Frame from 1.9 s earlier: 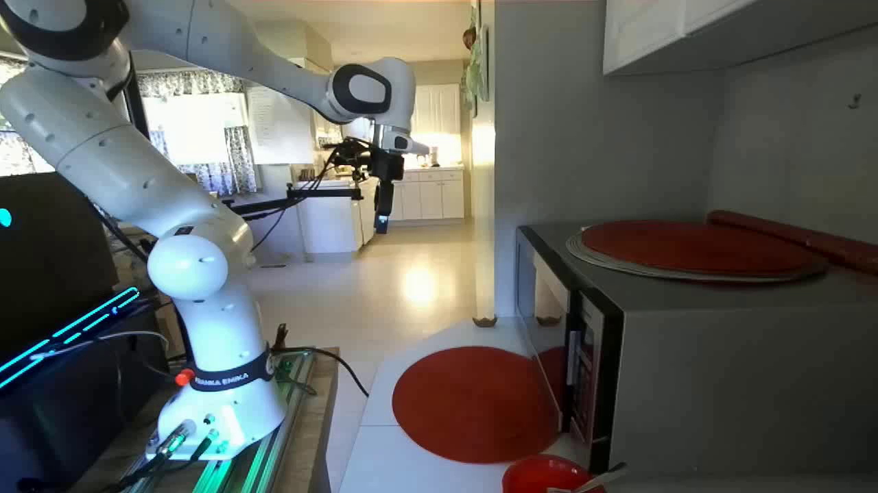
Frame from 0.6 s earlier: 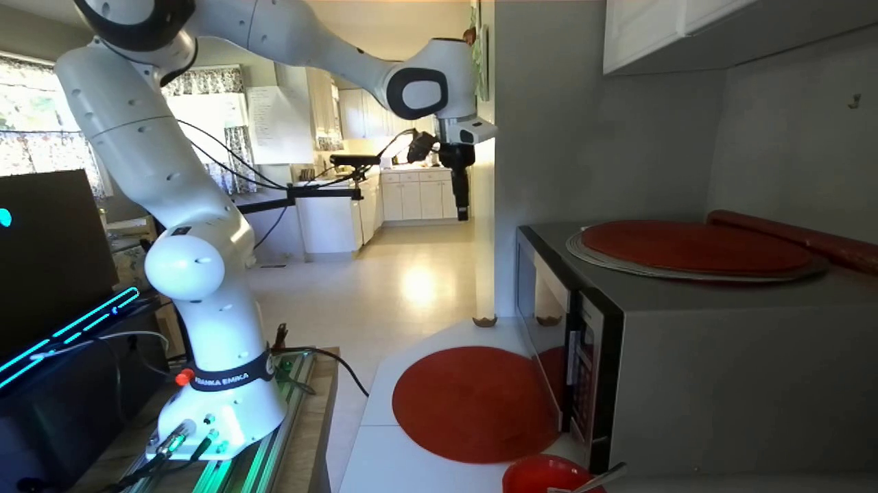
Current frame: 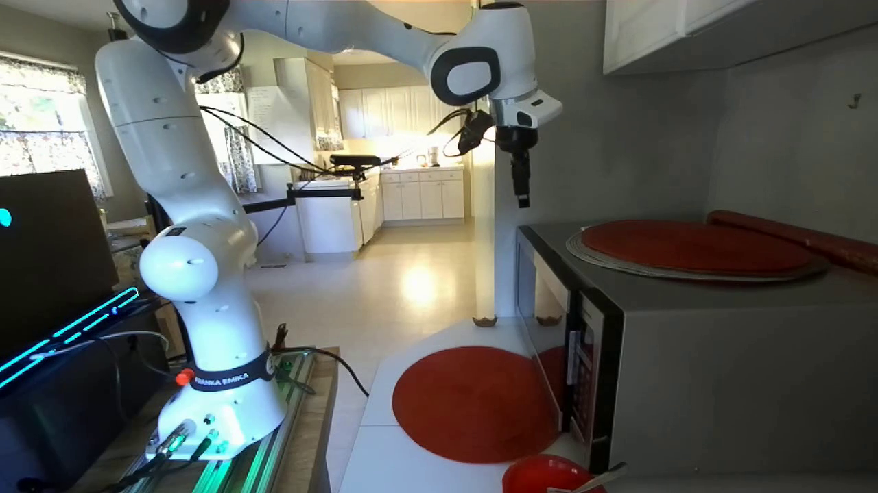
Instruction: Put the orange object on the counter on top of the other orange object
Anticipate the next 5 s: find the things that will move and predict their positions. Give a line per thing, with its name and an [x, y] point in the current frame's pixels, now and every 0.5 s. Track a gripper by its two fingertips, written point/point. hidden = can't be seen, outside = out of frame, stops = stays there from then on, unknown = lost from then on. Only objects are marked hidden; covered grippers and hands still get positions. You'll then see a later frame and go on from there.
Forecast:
gripper: [524, 207]/[524, 186] [571, 212]/[571, 188] [599, 221]/[597, 200] [602, 226]/[600, 204] [653, 246]/[657, 216] [683, 240]/[691, 206] [712, 255]/[716, 220] [732, 262]/[733, 227] [739, 267]/[738, 233] [739, 271]/[737, 238] [748, 268]/[743, 236]

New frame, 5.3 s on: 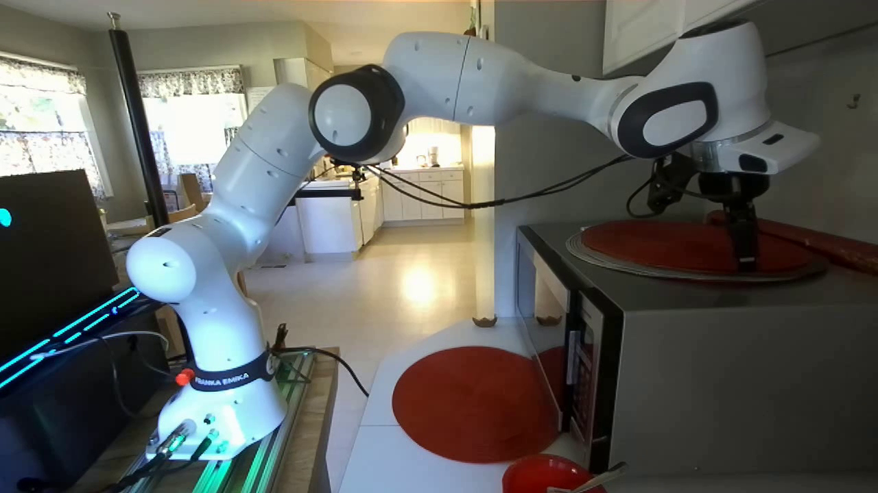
round orange placemat: [700, 246] [700, 246] [700, 246] [698, 245] [695, 245] [691, 243] [688, 242] [687, 242] [684, 240] [668, 242] [623, 251]
gripper: [749, 270]/[743, 238] [744, 272]/[737, 242] [741, 272]/[733, 242] [732, 269]/[724, 240] [732, 269]/[724, 240] [734, 270]/[729, 252] [731, 270]/[729, 261] [729, 266]/[728, 264] [728, 264]/[728, 261] [688, 247]/[688, 244] [608, 253]/[608, 252]

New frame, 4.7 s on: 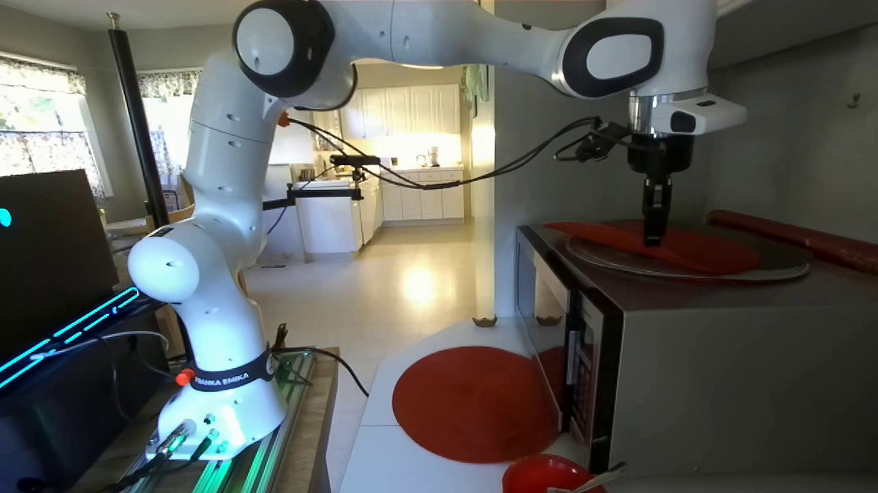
round orange placemat: [654, 246] [595, 255] [536, 294] [477, 334] [437, 367] [449, 378] [436, 364] [429, 333] [438, 288] [446, 263] [454, 294]
gripper: [653, 250]/[653, 248] [567, 259]/[567, 258] [496, 278]/[496, 276] [464, 296]/[464, 294] [490, 322]/[490, 320] [496, 334]/[496, 332] [467, 338]/[468, 335] [463, 271]/[464, 269] [473, 212]/[473, 209] [472, 205]/[472, 203] [476, 237]/[477, 235]

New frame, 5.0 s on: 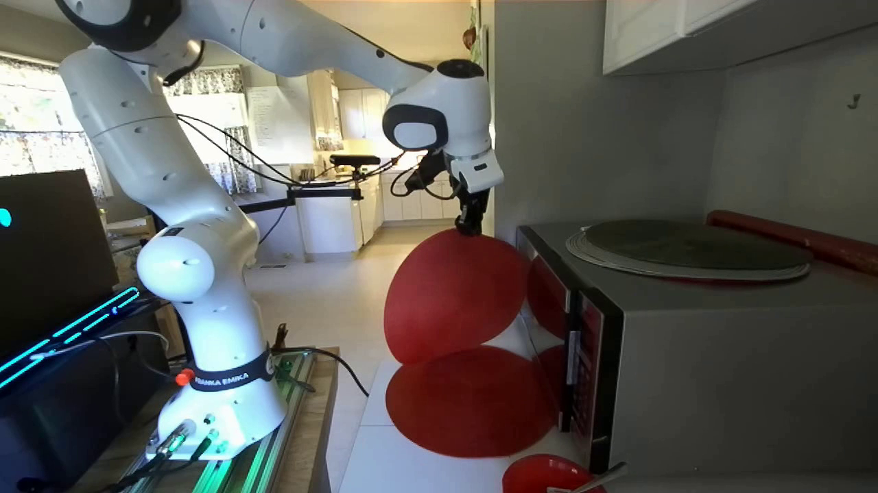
round orange placemat: [454, 294] [454, 300] [455, 283] [461, 281] [462, 274] [462, 266] [460, 255] [456, 247] [454, 252] [462, 300] [469, 323]
gripper: [476, 237]/[477, 235] [468, 240]/[469, 238] [478, 222]/[478, 221] [489, 206]/[489, 204] [482, 197]/[482, 195] [478, 194]/[478, 193] [473, 183]/[473, 182] [466, 180]/[466, 178] [465, 183]/[465, 181] [475, 257]/[476, 255] [502, 294]/[503, 292]

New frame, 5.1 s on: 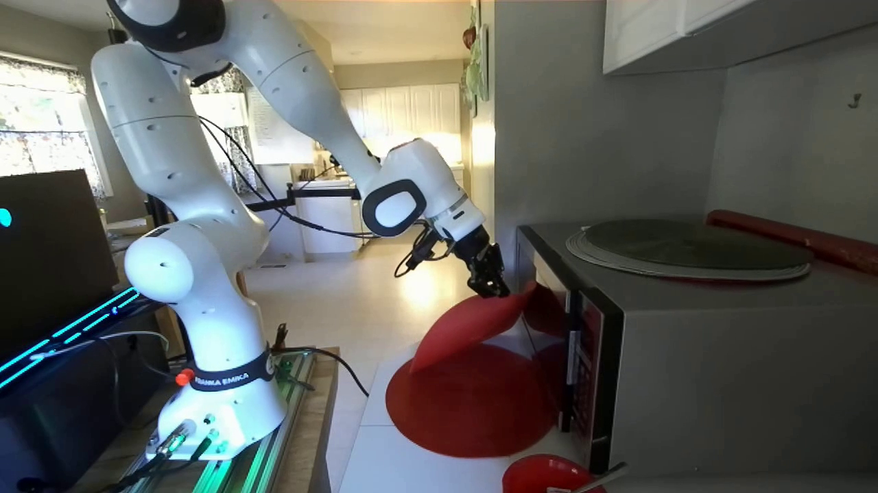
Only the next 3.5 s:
round orange placemat: [471, 326] [478, 351] [470, 371] [464, 380] [458, 388] [462, 391] [456, 423] [456, 425]
gripper: [506, 298]/[507, 296] [524, 319]/[524, 317] [493, 358]/[493, 356] [467, 375]/[468, 374] [448, 390]/[450, 389] [473, 395]/[474, 395] [489, 402]/[494, 397] [515, 336]/[517, 334]

